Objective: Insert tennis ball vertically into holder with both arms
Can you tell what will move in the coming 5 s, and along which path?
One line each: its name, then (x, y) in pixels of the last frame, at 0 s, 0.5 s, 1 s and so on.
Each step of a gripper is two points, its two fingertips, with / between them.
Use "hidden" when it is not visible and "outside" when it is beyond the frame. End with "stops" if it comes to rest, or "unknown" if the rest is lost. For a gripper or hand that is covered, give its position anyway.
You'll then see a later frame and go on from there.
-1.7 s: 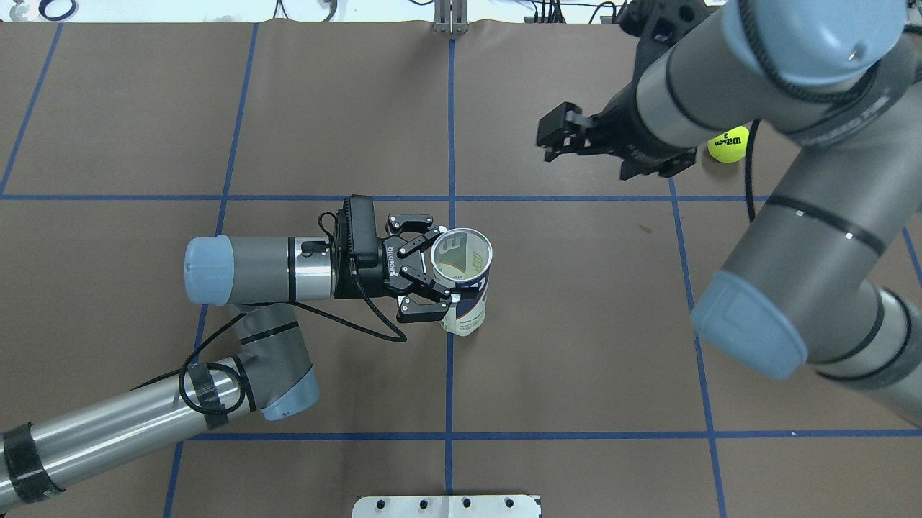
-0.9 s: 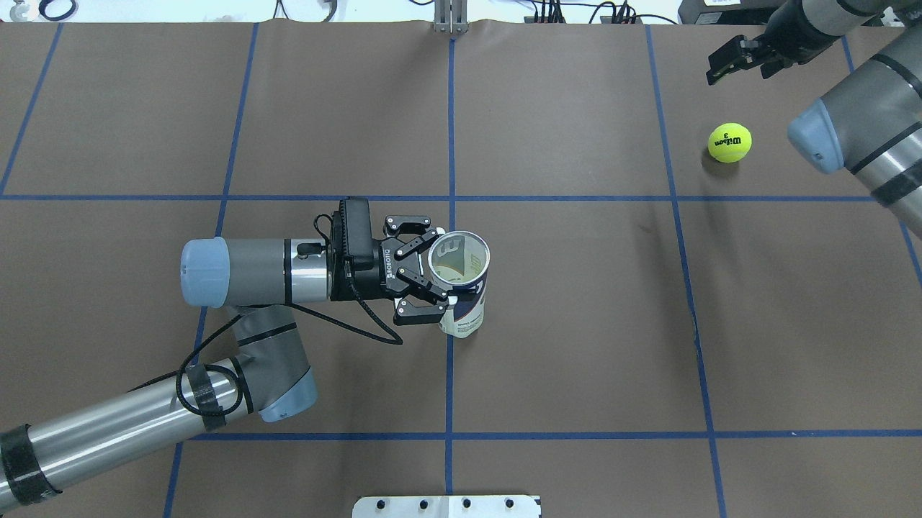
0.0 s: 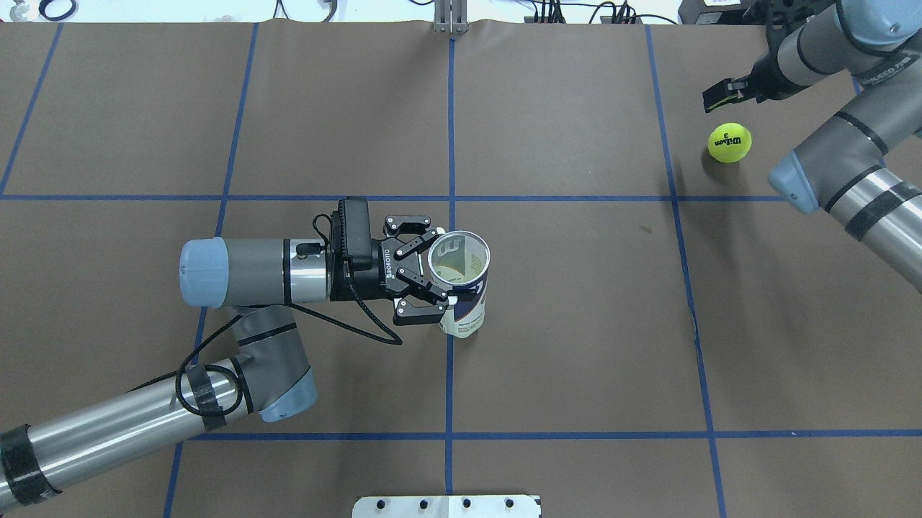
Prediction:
yellow tennis ball: (729, 142) (729, 142) (729, 142) (728, 141) (723, 130) (705, 107) (665, 109) (577, 156) (519, 204) (489, 233) (479, 242)
robot's right gripper: (723, 114)/(772, 105) (728, 149)/(776, 139) (724, 157)/(771, 147) (720, 154)/(765, 144) (724, 141)/(758, 134) (699, 106)/(738, 105) (648, 106)/(693, 118) (551, 143)/(600, 166) (490, 198)/(542, 218) (462, 225)/(514, 244) (456, 232)/(507, 250)

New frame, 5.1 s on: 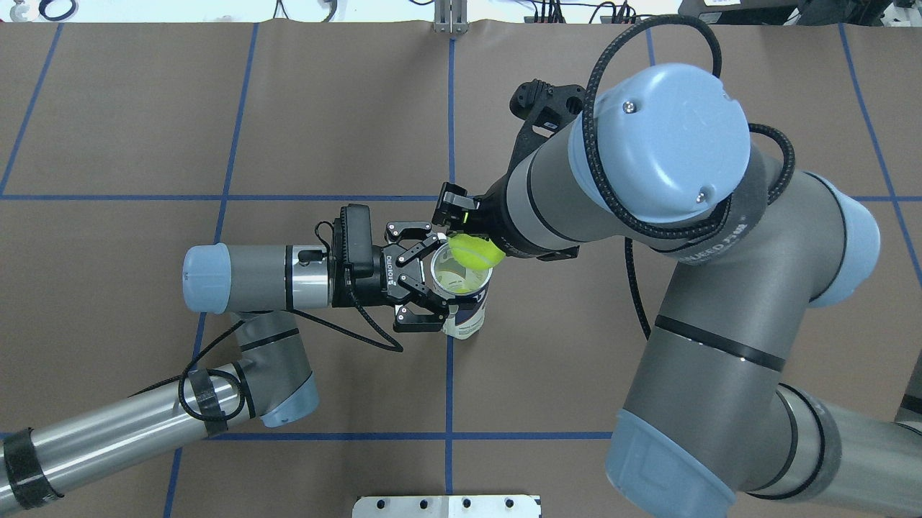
yellow tennis ball: (477, 243) (463, 246) (461, 277) (461, 288) stops
robot's left gripper: (470, 251)/(479, 306) (471, 253)/(479, 308) (471, 252)/(479, 308) (471, 252)/(479, 308) (471, 252)/(479, 309) (468, 251)/(475, 312) (472, 248)/(477, 313) (477, 234)/(482, 303) (448, 199)/(455, 265) (368, 140)/(380, 196) (232, 57)/(258, 98)
robot's right gripper: (453, 232)/(505, 250) (441, 233)/(493, 251) (429, 231)/(502, 254) (428, 230)/(502, 252) (472, 191)/(547, 210) (554, 138)/(628, 151) (589, 113)/(662, 123) (675, 94)/(745, 91) (792, 107)/(857, 97) (885, 147)/outside (900, 154)/outside

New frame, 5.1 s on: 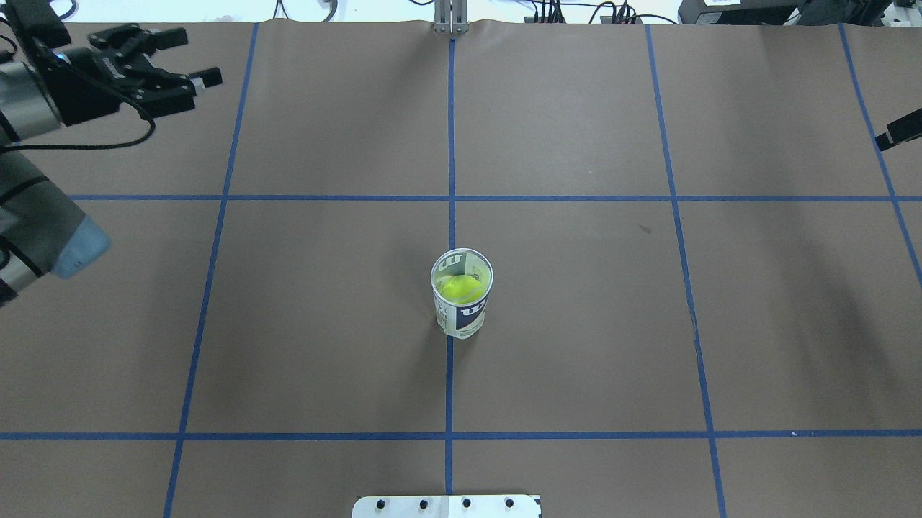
robot's left gripper: (192, 32)/(223, 69) outside/(119, 17) (23, 1)/(70, 5) outside/(16, 24) outside outside outside outside outside outside outside
robot's right gripper: (902, 153)/outside outside outside outside outside outside outside outside outside stops

